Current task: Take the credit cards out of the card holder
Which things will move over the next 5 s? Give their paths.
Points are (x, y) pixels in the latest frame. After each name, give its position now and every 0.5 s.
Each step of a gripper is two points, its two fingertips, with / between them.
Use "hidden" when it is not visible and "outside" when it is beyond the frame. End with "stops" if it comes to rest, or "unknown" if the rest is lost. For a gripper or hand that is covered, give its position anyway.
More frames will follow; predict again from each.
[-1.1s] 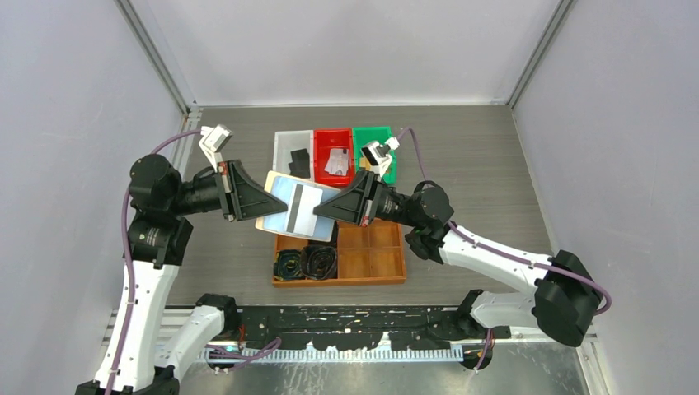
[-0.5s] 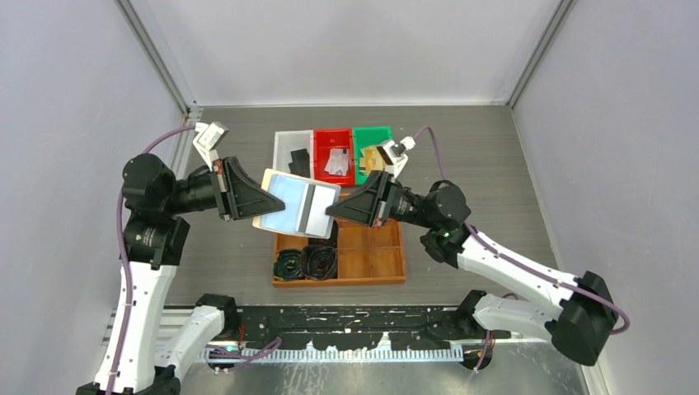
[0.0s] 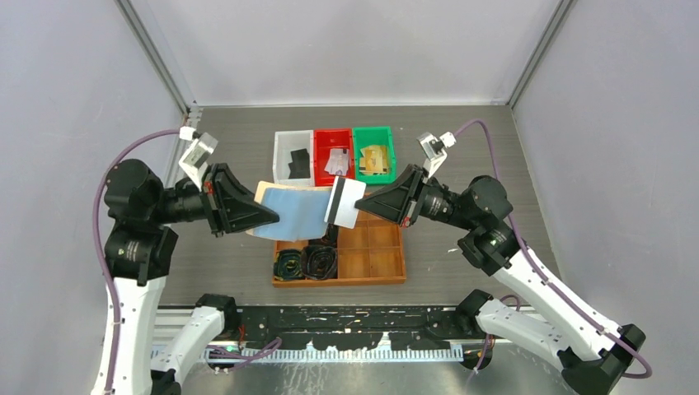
tan and blue card holder: (292, 212) (289, 227) (293, 236) (295, 243) (289, 233) stops
white credit card with black stripe: (345, 202) (333, 150) (335, 157) (336, 163) stops
robot's left gripper: (278, 213)/(278, 215) (273, 229)/(274, 231) (275, 239)/(276, 242) (276, 240)/(276, 244) (279, 230)/(280, 232) (280, 226)/(282, 233) (290, 227)/(299, 257) (240, 189)/(263, 201) (229, 194)/(255, 194) (228, 196)/(254, 193) (235, 185)/(263, 186)
robot's right gripper: (356, 201)/(356, 201) (337, 148)/(337, 148) (339, 161)/(339, 161) (330, 157)/(345, 156) (334, 120)/(357, 118) (365, 170)/(390, 171) (377, 172)/(404, 177) (432, 161)/(460, 177) (488, 186)/(511, 208) (476, 191)/(502, 209) (457, 189)/(485, 200)

